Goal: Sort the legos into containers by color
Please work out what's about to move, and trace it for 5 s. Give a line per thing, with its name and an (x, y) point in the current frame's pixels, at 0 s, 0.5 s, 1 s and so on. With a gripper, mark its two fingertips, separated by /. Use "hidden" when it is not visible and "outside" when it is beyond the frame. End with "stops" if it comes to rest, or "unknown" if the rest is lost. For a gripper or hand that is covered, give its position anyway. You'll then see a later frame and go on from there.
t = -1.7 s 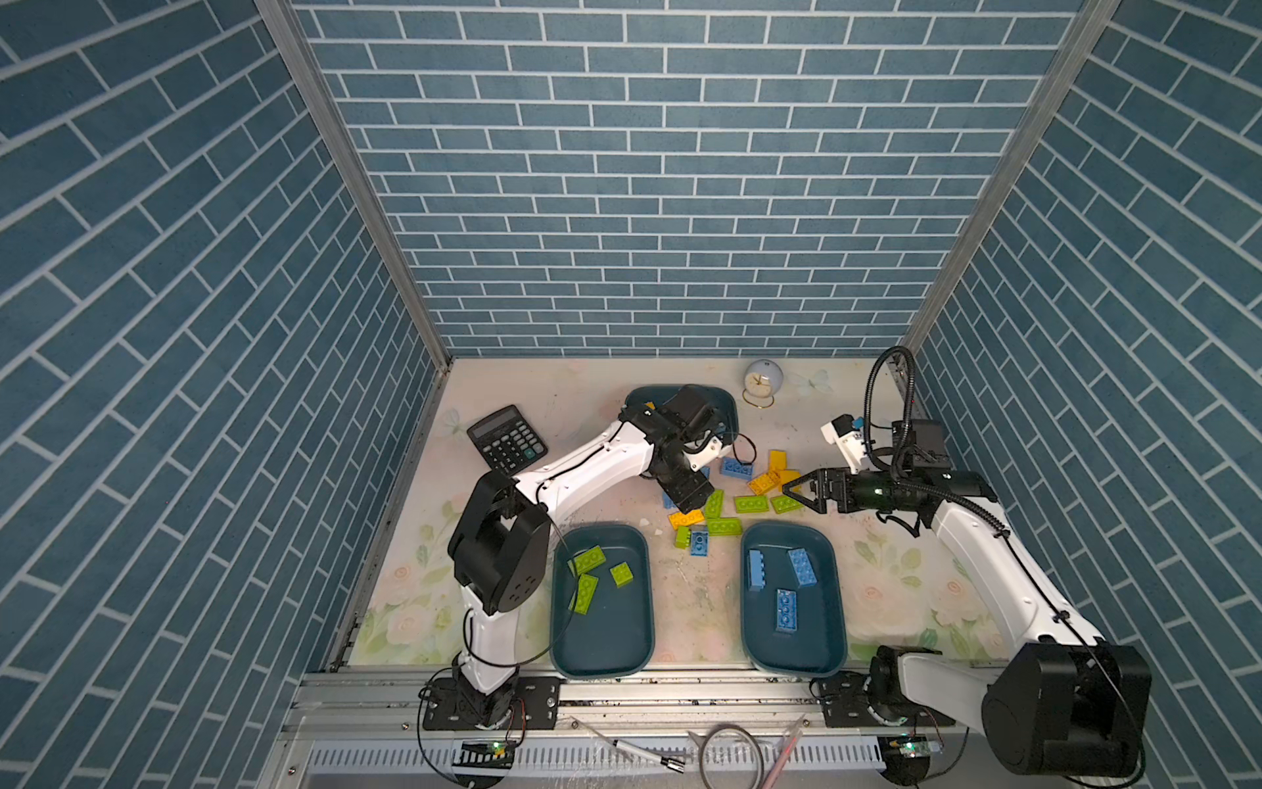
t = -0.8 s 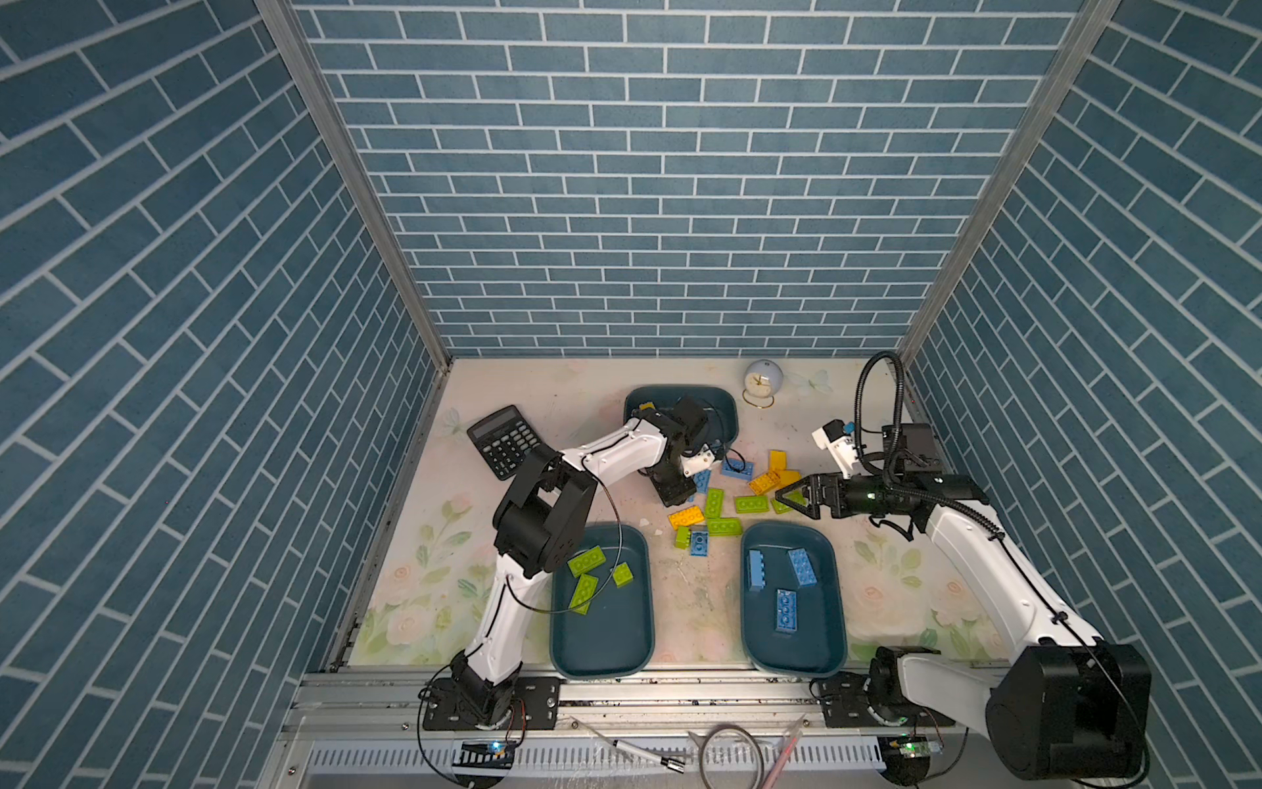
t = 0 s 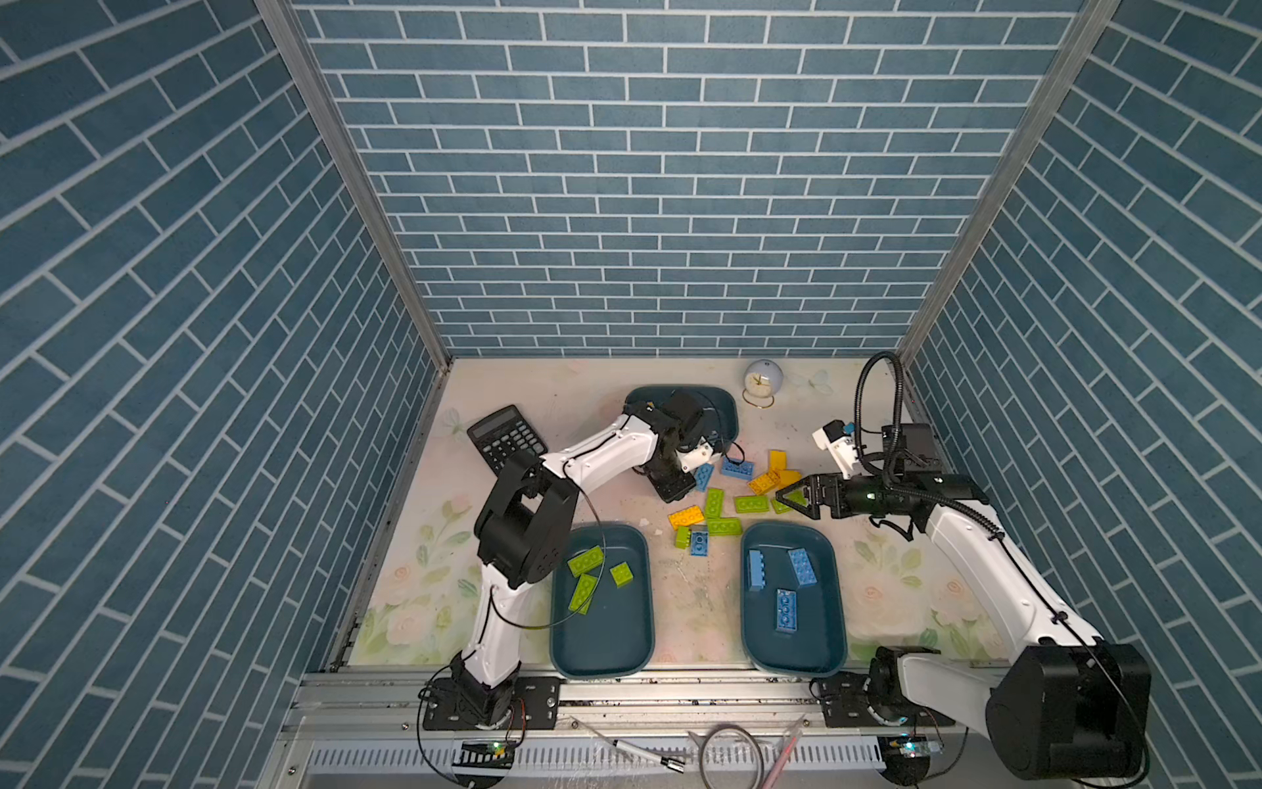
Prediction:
blue lego brick: hidden hidden (765, 538) (783, 572) stops
robot's left gripper: (674, 489)/(680, 498) (717, 515)/(727, 522) (765, 542)/(776, 545) (763, 548)/(789, 554) (703, 503)/(734, 513) (674, 500)/(699, 517) (675, 504)/(697, 523) (664, 495)/(685, 517) (666, 491)/(689, 512) (661, 501)/(681, 521) (667, 500)/(677, 511)

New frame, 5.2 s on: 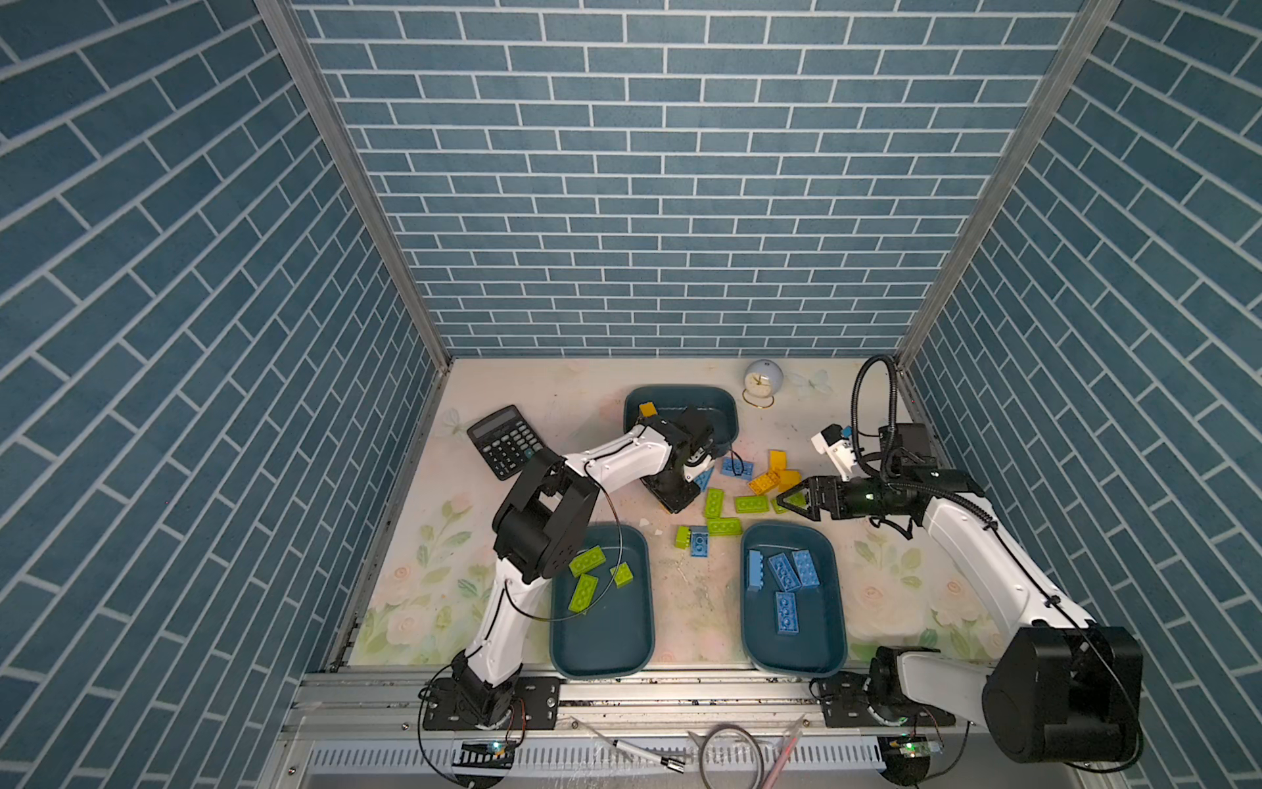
robot's left gripper: (668, 498)/(679, 508) (680, 480)/(694, 488) (658, 427)/(674, 430) (657, 412)/(671, 411) (655, 413)/(678, 413) (654, 424)/(685, 427) (673, 512)/(701, 518) (675, 531)/(694, 536) (671, 540)/(689, 546) (675, 534)/(687, 538) (668, 520)/(681, 524)

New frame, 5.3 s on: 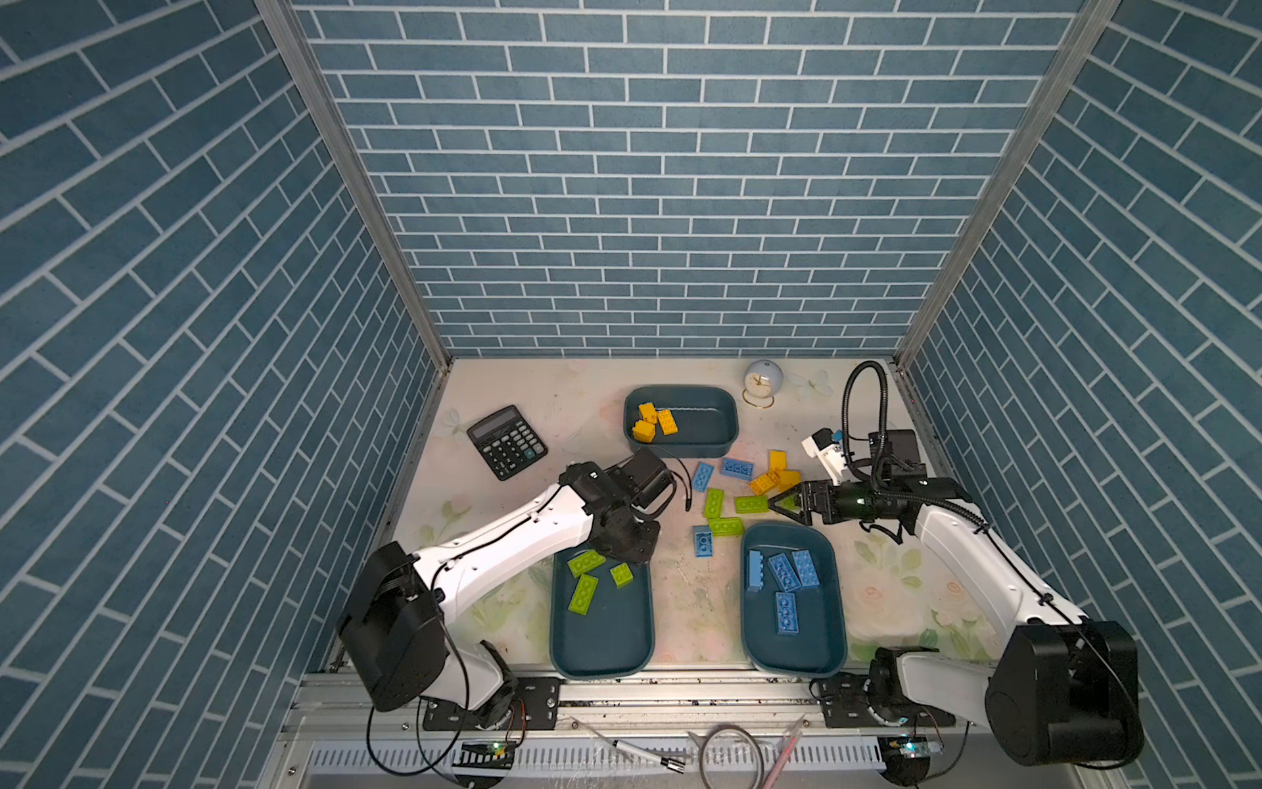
blue lego brick: (702, 475) (702, 475) (702, 475) hidden hidden hidden (699, 483) (709, 503) (738, 567) (763, 598) (764, 611)
robot's left gripper: (628, 551)/(641, 554) (586, 596)/(607, 600) (630, 525)/(660, 531) (683, 481)/(710, 490) (691, 463)/(715, 472) (693, 467)/(711, 476) (692, 476)/(705, 482) (713, 496)/(727, 504) (743, 557)/(758, 566) (757, 571)/(784, 586) (712, 537)/(746, 547)
robot's right gripper: (770, 503)/(795, 500) (769, 503)/(793, 500) (769, 503)/(793, 500) (771, 501)/(798, 497) (773, 500)/(801, 496) (773, 502)/(801, 498) (774, 502)/(802, 499) (776, 501)/(806, 497) (781, 502)/(813, 501) stops

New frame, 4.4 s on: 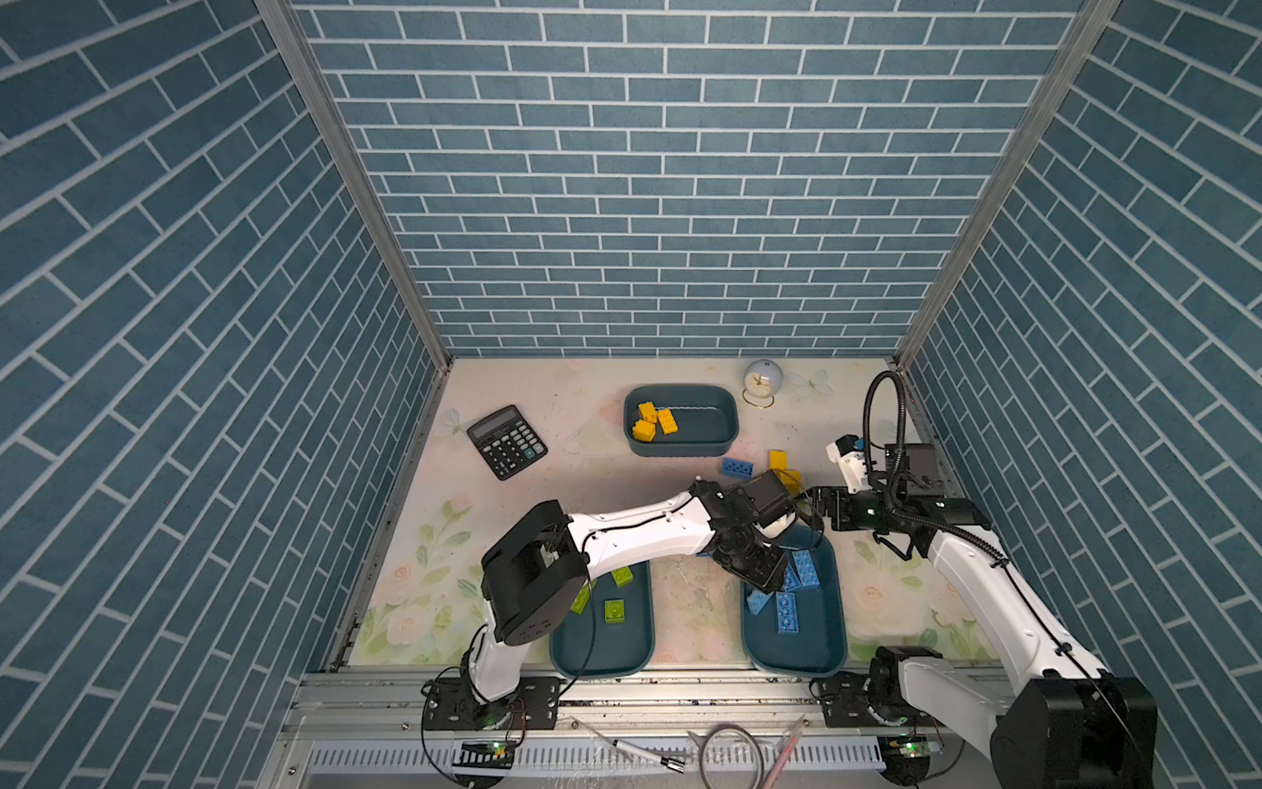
blue lego brick: (763, 596) (764, 609) (765, 622) (765, 627) stops
blue sloped lego brick: (702, 540) (702, 540) (702, 540) (701, 540) (697, 542) (695, 538) (720, 553) (761, 584) (764, 593) stops
robot's left gripper: (758, 574)/(781, 587) (727, 544)/(761, 556) (686, 532)/(721, 533) (690, 534)/(720, 535) (685, 534)/(708, 538) (682, 533)/(698, 538) (723, 541)/(740, 548) (757, 574)/(776, 583) (726, 531)/(762, 548) (646, 504)/(686, 509) (626, 496)/(664, 496)
robot's right gripper: (788, 505)/(824, 504) (786, 506)/(819, 505) (782, 512)/(814, 512) (782, 518)/(814, 518) (782, 518)/(814, 518) (782, 518)/(813, 519) (782, 512)/(814, 513) (783, 512)/(817, 513) (782, 512)/(814, 513) (737, 493)/(770, 496) (698, 492)/(729, 494)

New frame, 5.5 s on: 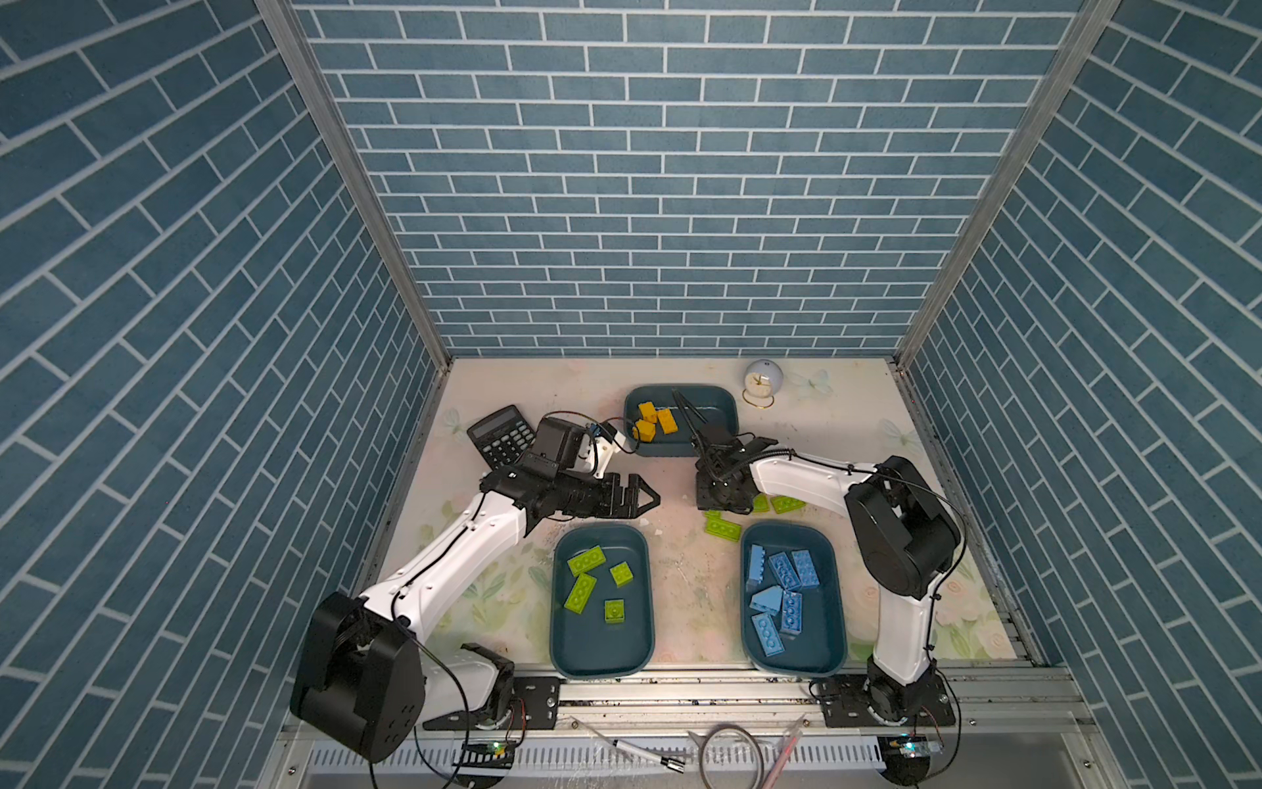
long green lego brick: (714, 503) (687, 504) (649, 520) (603, 583) (609, 594) (609, 594) (609, 594) (609, 594) (609, 594) hidden (609, 594)
long green lego brick: (724, 529) (724, 529) (724, 529) hidden hidden (724, 529) (724, 528) (695, 533) (623, 573) (592, 634) (588, 647)
robot's left gripper: (621, 501)/(658, 500) (607, 501)/(646, 499) (558, 489)/(599, 476) (553, 489)/(593, 471) (559, 488)/(597, 469) stops
robot's right gripper: (701, 500)/(723, 501) (701, 502)/(716, 502) (632, 525)/(645, 517) (591, 596)/(606, 574) (651, 543)/(671, 518) (720, 544)/(730, 515) (721, 544)/(725, 521) (715, 531)/(717, 517) (611, 584)/(611, 566) (598, 607)/(599, 574) (712, 515)/(723, 488)

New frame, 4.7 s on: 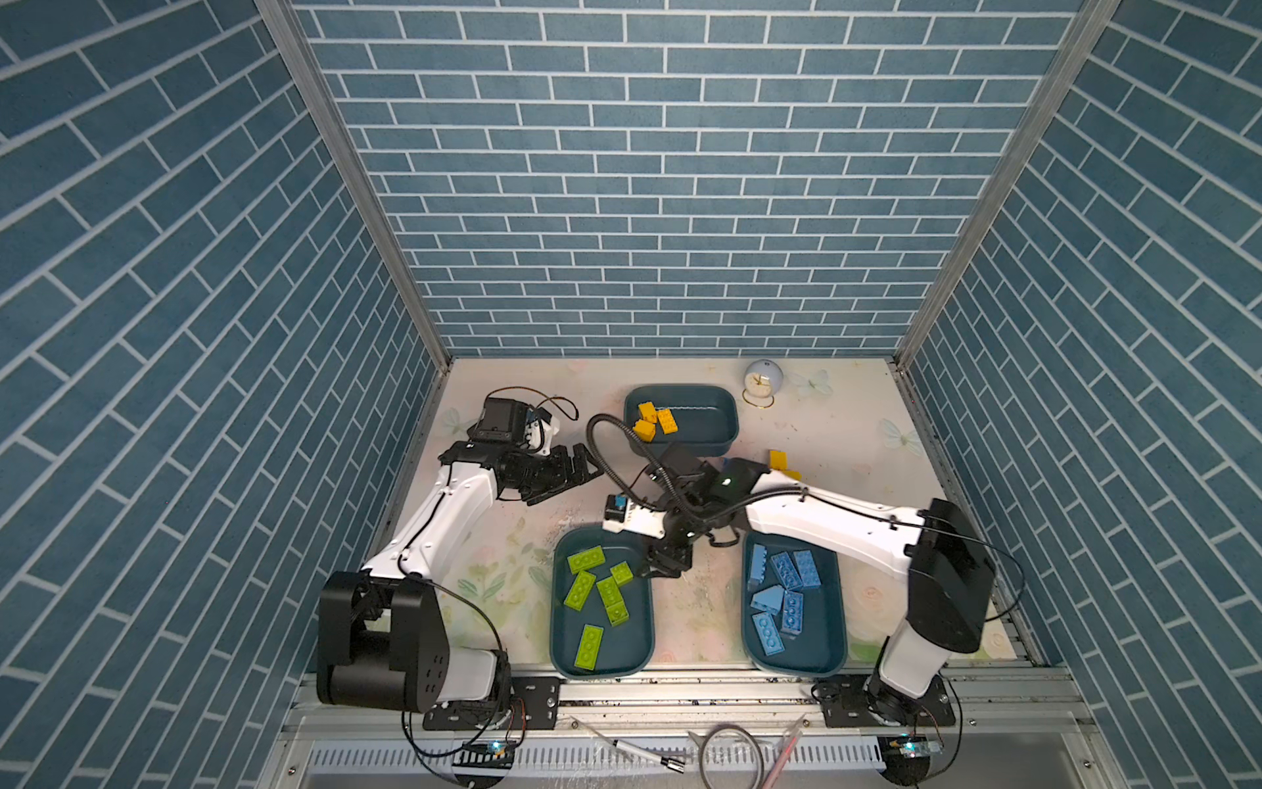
blue lego brick: hidden (735, 467) (735, 467) (734, 469) (728, 492) (761, 554) (800, 610) (810, 625) stops
robot's left gripper: (565, 487)/(602, 471) (568, 486)/(604, 470) (567, 489)/(604, 473) (566, 491)/(604, 475) (568, 487)/(606, 472) (585, 485)/(622, 471) stops
robot's right gripper: (639, 575)/(644, 544) (738, 500)/(750, 474) (736, 479)/(746, 456) (734, 478)/(739, 467) (726, 488)/(730, 475) (766, 563)/(768, 547) (812, 627)/(814, 594) (770, 535)/(785, 507) (746, 505)/(753, 484) (744, 515)/(748, 494) (746, 512)/(747, 499)

